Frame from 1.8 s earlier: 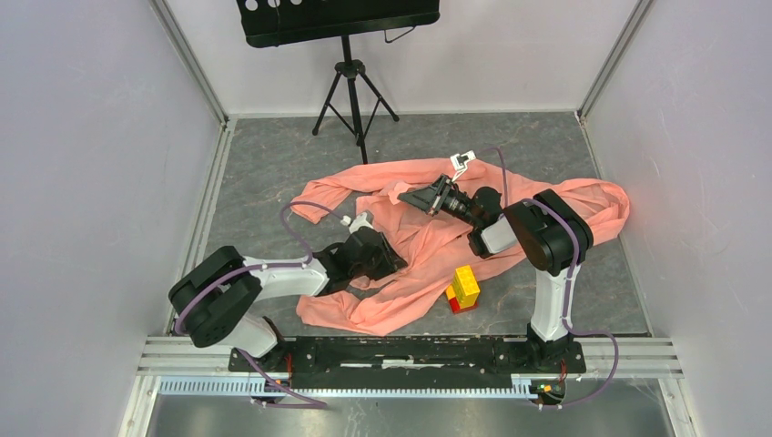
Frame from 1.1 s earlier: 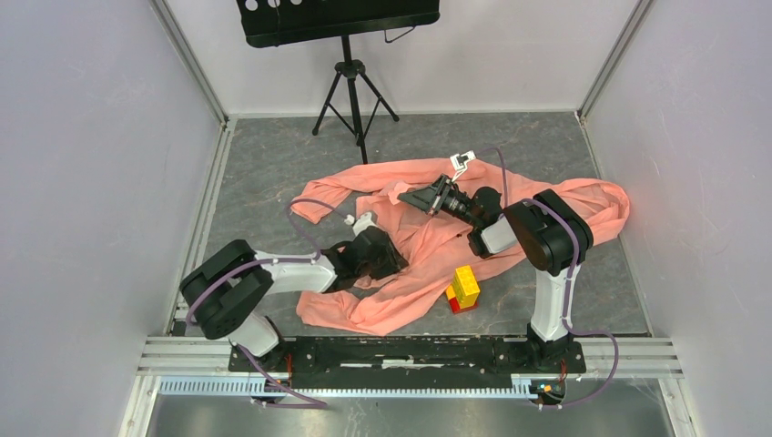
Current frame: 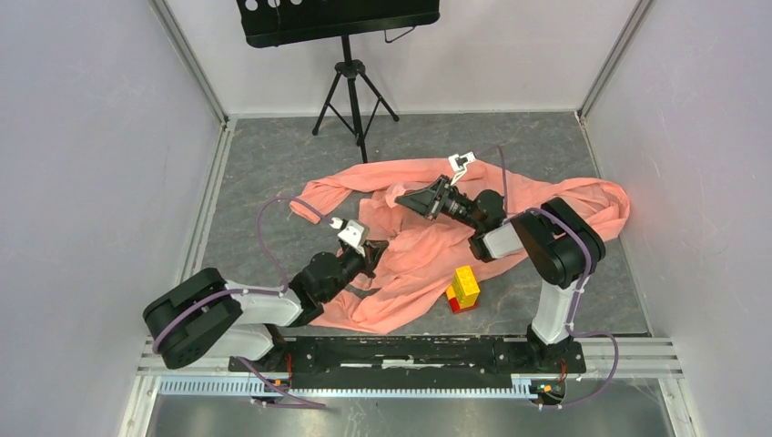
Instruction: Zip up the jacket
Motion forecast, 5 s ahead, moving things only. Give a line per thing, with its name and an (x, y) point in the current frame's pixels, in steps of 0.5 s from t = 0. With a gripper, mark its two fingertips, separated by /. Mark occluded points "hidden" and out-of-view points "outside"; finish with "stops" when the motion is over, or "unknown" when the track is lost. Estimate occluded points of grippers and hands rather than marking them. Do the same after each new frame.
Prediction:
robot's left gripper: (388, 241)/(388, 241) (395, 228)/(395, 228) (390, 213)/(390, 213) (389, 209)/(389, 209) (398, 209)/(398, 209) (415, 263)/(415, 263) (411, 271)/(419, 275) (405, 265)/(421, 277) (401, 272)/(410, 288) (413, 267)/(419, 280) (416, 269)/(421, 282)
robot's right gripper: (397, 198)/(397, 198) (407, 199)/(407, 199) (408, 196)/(408, 196) (404, 195)/(404, 195) (413, 183)/(413, 183) (426, 190)/(426, 190) (426, 194)/(426, 194) (425, 196)/(425, 196) (430, 193)/(430, 193) stops

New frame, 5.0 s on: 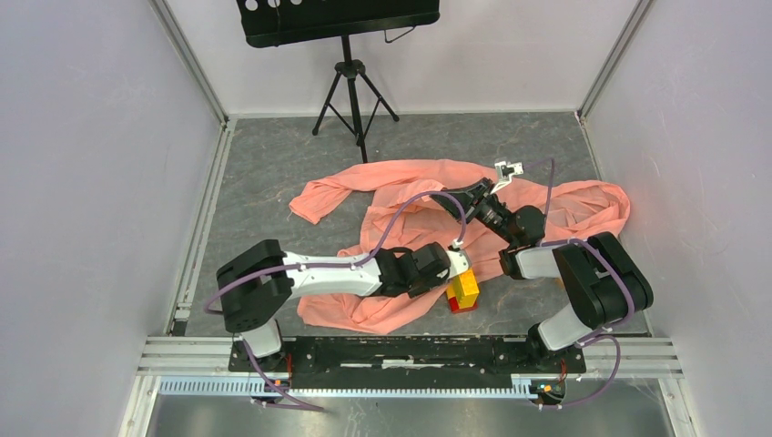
robot's left gripper: (415, 269)/(421, 282) (412, 272)/(413, 276) (407, 253)/(407, 253) (414, 239)/(414, 239) (406, 218)/(406, 218) (401, 204)/(401, 204) stops
robot's right gripper: (433, 192)/(433, 192) (433, 192)/(433, 192) (430, 190)/(430, 190) (420, 191)/(420, 191) (417, 185)/(417, 185) (411, 182)/(411, 182) (410, 187)/(410, 187) (411, 185)/(411, 185) (409, 185)/(409, 185) (408, 188)/(408, 188) (403, 187)/(403, 187)

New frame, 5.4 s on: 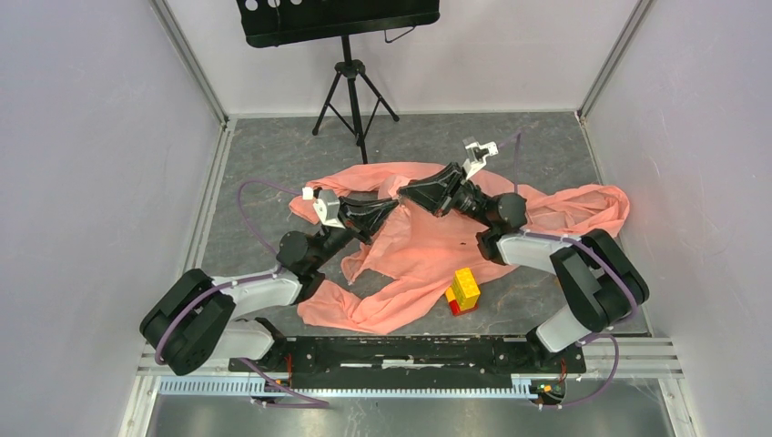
robot's left gripper: (398, 200)/(398, 200) (396, 199)/(396, 199) (381, 197)/(392, 206) (384, 194)/(391, 195) (390, 196)/(390, 196) (390, 195)/(390, 195) (389, 198)/(389, 198) (390, 199)/(390, 199) (391, 202)/(391, 202) (380, 214)/(380, 214) (351, 218)/(351, 218)
robot's right gripper: (398, 190)/(398, 190) (396, 189)/(396, 189) (396, 194)/(396, 194) (396, 194)/(396, 194) (396, 194)/(396, 194) (404, 194)/(411, 184) (407, 215)/(414, 208) (403, 221)/(409, 214) (406, 218)/(406, 218) (436, 216)/(436, 216) (554, 198)/(554, 198)

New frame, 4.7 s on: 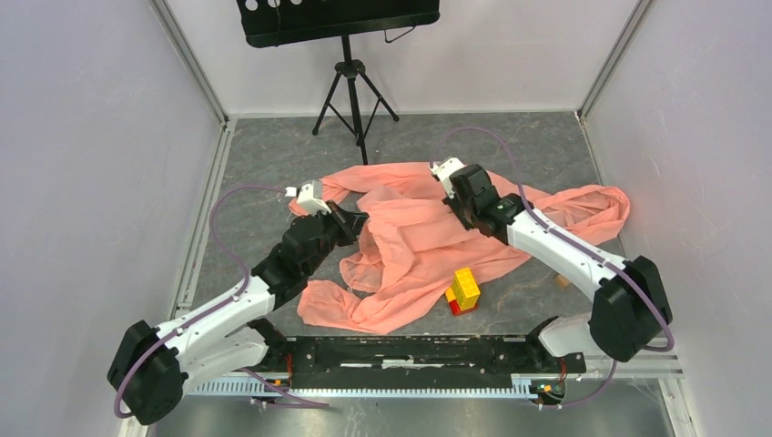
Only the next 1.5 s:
robot's left gripper: (365, 213)/(365, 213) (351, 221)/(351, 221) (338, 222)/(364, 214) (289, 143)/(313, 173)
robot's right gripper: (470, 211)/(470, 211) (570, 197)/(570, 197) (547, 197)/(584, 192) (575, 136)/(631, 133)

